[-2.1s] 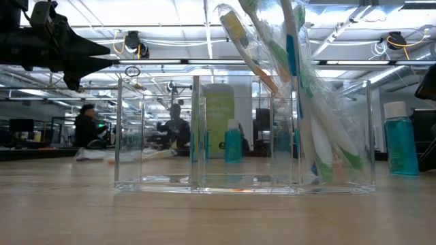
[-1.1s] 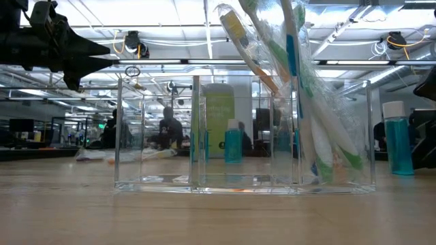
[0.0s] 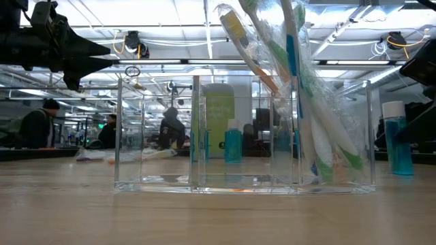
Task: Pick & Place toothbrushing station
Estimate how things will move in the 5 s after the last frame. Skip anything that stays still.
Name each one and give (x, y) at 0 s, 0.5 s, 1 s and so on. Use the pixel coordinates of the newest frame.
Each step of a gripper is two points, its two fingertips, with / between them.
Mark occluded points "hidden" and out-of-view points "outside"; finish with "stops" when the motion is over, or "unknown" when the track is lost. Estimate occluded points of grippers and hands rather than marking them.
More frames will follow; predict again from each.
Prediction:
small blue mouthwash bottle: (398, 138) (372, 114) (347, 91) (322, 67) (289, 64) (263, 63) (262, 63) (262, 63) (263, 64) (262, 56) (261, 48)
robot's left gripper: (114, 63)/(111, 53) (114, 63)/(111, 53) (114, 62)/(111, 52) (115, 65)/(114, 55) (135, 52)/(130, 42) (188, 40)/(186, 31) (241, 38)/(243, 21) (266, 39)/(271, 26) (274, 48)/(279, 36) (273, 45)/(277, 36) (274, 42)/(276, 38)
robot's right gripper: (381, 144)/(367, 147) (378, 142)/(369, 144) (347, 103)/(341, 106) (302, 73)/(300, 79) (264, 61)/(263, 66) (253, 65)/(252, 69) (252, 67)/(251, 70) stops

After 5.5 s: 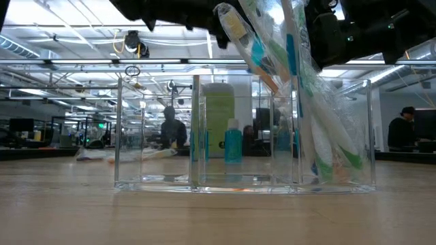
small blue mouthwash bottle: (260, 40) (241, 33) (222, 25) (209, 24) (219, 49) (220, 67) (225, 96) (229, 99) (226, 111) (223, 123) (223, 124)
wrapped orange toothbrush: (281, 95) (281, 95) (281, 95) (281, 95) (281, 95) (281, 95) (281, 95) (281, 95) (285, 93) (289, 91) (289, 91)
robot's left gripper: (267, 25)/(268, 20) outside outside outside (235, 4)/outside (236, 25)/(230, 15) (241, 56)/(235, 49) (244, 66)/(237, 56) (246, 75)/(236, 58) (246, 50)/(236, 31) (230, 5)/outside
robot's right gripper: (256, 69)/(255, 75) (281, 57)/(281, 65) (282, 55)/(282, 65) (282, 54)/(282, 65) (281, 53)/(282, 64) (281, 53)/(282, 63) (281, 51)/(281, 61) stops

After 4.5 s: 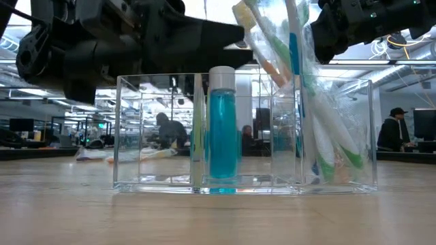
robot's left gripper: (246, 50)/(236, 31) (230, 5)/outside (184, 29)/(180, 19) (185, 69)/(186, 65) (179, 96)/(184, 89) (186, 108)/(191, 105) (194, 118)/(196, 117) (195, 115)/(197, 114) (204, 116)/(206, 115) (202, 122)/(204, 121) (201, 124)/(204, 123)
robot's right gripper: (280, 49)/(280, 59) (280, 49)/(280, 59) (289, 38)/(284, 55) (292, 44)/(286, 61) (289, 91)/(291, 96) (272, 87)/(275, 94) (271, 72)/(274, 84) stops

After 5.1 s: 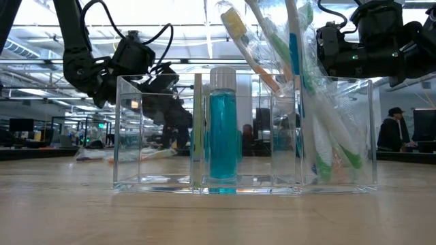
small blue mouthwash bottle: (223, 124) (223, 124) (223, 124) (223, 124) (223, 124) (223, 124) (223, 123) (224, 123) (230, 123) (237, 123) (242, 123)
small blue mouthwash bottle: (200, 142) (200, 142) (200, 142) (201, 127) (196, 80) (205, 34) (220, 38) (228, 38) (227, 52) (223, 71) (220, 90)
robot's left gripper: (201, 124)/(204, 124) (202, 124)/(203, 124) (202, 124)/(203, 124) (204, 106)/(205, 105) (197, 64)/(196, 59) (203, 16)/(200, 7) (221, 21)/(217, 10) (227, 11)/outside (235, 27)/(231, 14) (228, 47)/(224, 34) (222, 64)/(216, 56)

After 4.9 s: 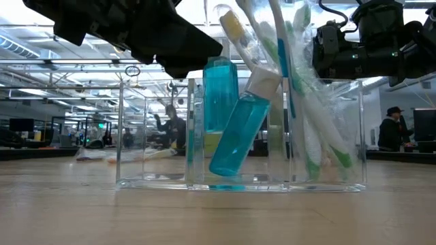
small blue mouthwash bottle: (243, 123) (238, 124) (234, 124) (234, 124) (234, 124) (235, 126) (237, 129) stops
small blue mouthwash bottle: (220, 86) (218, 106) (215, 125) (215, 125) (215, 125) (214, 126) stops
robot's left gripper: (223, 61)/(217, 52) (221, 70)/(215, 64) (224, 73)/(216, 62) (223, 39)/(213, 22) outside (223, 54)/(203, 24) (236, 76)/(227, 53) (216, 11)/outside (216, 52)/(211, 46) (216, 79)/(212, 75) (208, 77)/(207, 73)

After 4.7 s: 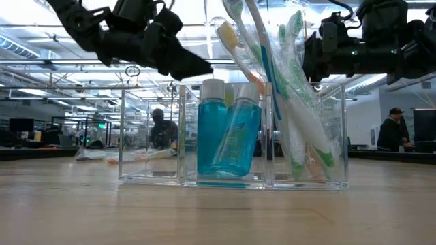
robot's left gripper: (212, 69)/(208, 64) (212, 85)/(210, 80) (224, 111)/(225, 108) (228, 117)/(229, 115) (231, 118)/(233, 116) (233, 121)/(234, 119) (232, 122)/(234, 120) (232, 121)/(234, 120) (233, 120)/(234, 120) (227, 81)/(227, 79) (203, 11)/(199, 4)

